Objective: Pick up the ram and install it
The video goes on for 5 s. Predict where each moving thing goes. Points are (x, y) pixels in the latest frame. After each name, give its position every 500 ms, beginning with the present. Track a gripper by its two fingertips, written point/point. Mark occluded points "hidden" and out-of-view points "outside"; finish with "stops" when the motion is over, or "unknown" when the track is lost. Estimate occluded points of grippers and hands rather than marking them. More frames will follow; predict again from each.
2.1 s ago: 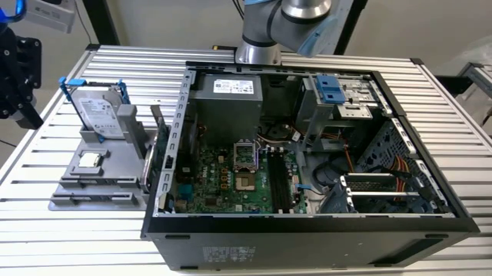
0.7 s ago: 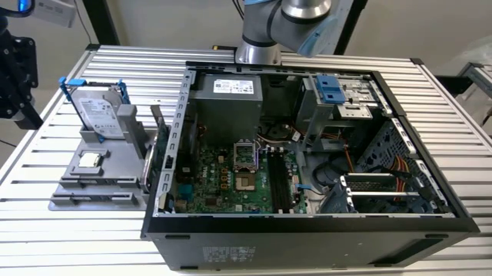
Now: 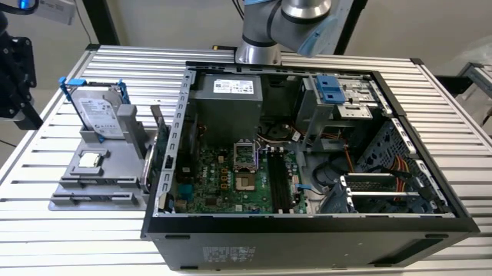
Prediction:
gripper: (32, 126)/(32, 126) (32, 126)/(32, 126) (32, 126)/(32, 126) (32, 126)/(32, 126) (32, 126)/(32, 126) (39, 97)/(13, 145) (39, 97)/(13, 145) (39, 97)/(13, 145) (39, 97)/(13, 145) (41, 96)/(16, 145) (44, 96)/(18, 145)

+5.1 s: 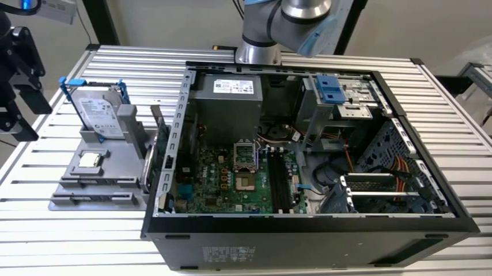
gripper: (44, 96)/(18, 145) (45, 97)/(18, 146) (46, 98)/(19, 147) (47, 100)/(20, 148) (48, 101)/(21, 150) (49, 103)/(22, 151) (49, 104)/(23, 153) (50, 106)/(24, 154) (51, 107)/(25, 156) stops

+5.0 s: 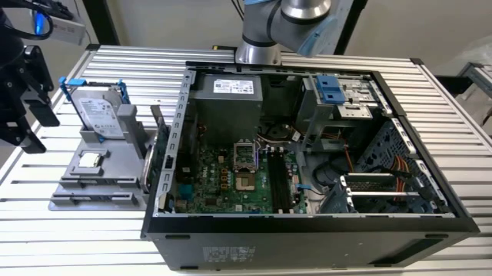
gripper: (52, 110)/(26, 158) (53, 111)/(28, 159) (54, 113)/(29, 161) (55, 115)/(31, 163) (57, 117)/(33, 165) (57, 119)/(33, 167) (58, 122)/(34, 169) (59, 124)/(35, 171) (60, 126)/(36, 173) stops

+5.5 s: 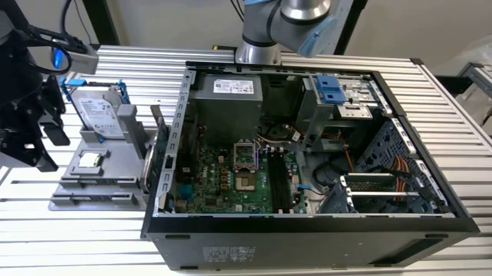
gripper: (63, 130)/(40, 177) (64, 132)/(42, 178) (65, 133)/(43, 179) (66, 134)/(44, 180) (67, 135)/(45, 181) (68, 136)/(47, 182) (69, 137)/(48, 183) (71, 138)/(50, 183) (73, 139)/(52, 184) stops

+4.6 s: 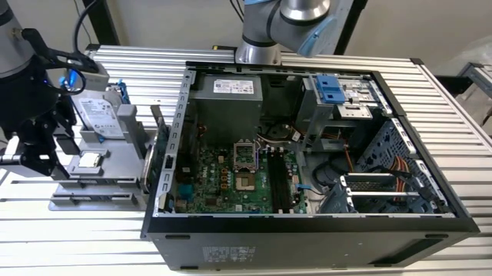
gripper: (74, 140)/(53, 185) (74, 141)/(54, 186) (75, 142)/(55, 187) (77, 143)/(57, 188) (78, 144)/(59, 189) (79, 145)/(60, 190) (79, 146)/(61, 190) (80, 147)/(62, 191) stops

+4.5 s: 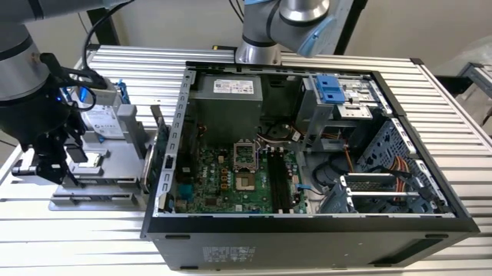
gripper: (82, 149)/(64, 193) (83, 150)/(64, 194) (83, 151)/(65, 195) (84, 152)/(66, 196) (85, 153)/(67, 196) (86, 154)/(68, 197) (86, 155)/(69, 198) (87, 156)/(70, 199) stops

